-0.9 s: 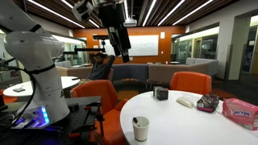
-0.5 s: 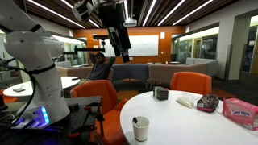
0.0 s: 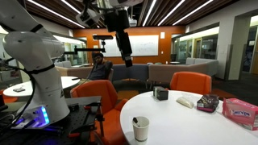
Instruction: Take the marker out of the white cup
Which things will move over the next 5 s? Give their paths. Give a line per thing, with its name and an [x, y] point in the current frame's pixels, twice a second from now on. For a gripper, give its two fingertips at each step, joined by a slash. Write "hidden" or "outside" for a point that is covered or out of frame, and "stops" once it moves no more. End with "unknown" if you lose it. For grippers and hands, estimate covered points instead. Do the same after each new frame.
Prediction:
marker with black cap: [139, 128] [139, 128] [139, 128] [139, 128] [139, 128] [139, 128] [139, 128] [139, 128] [139, 128] [139, 128] [140, 122]
gripper: [130, 67]/[126, 61] [130, 94]/[130, 84] [135, 110]/[136, 100] [138, 118]/[139, 109] [139, 123]/[141, 114] [137, 122]/[139, 113] [138, 120]/[139, 117] [137, 124]/[139, 119] [139, 126]/[140, 122] [139, 127]/[140, 123] [139, 127]/[140, 125]

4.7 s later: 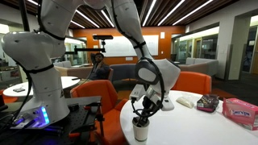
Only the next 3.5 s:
marker with black cap: [139, 128] [140, 117] [141, 107] [146, 98] [162, 103] [174, 116] [177, 123] [181, 133]
gripper: [138, 128]/[139, 124] [141, 125]/[141, 123] [141, 110]/[141, 108] [141, 96]/[141, 94] [159, 100]/[159, 99] [171, 115]/[171, 114] [177, 121]/[178, 120] [178, 127]/[179, 125]

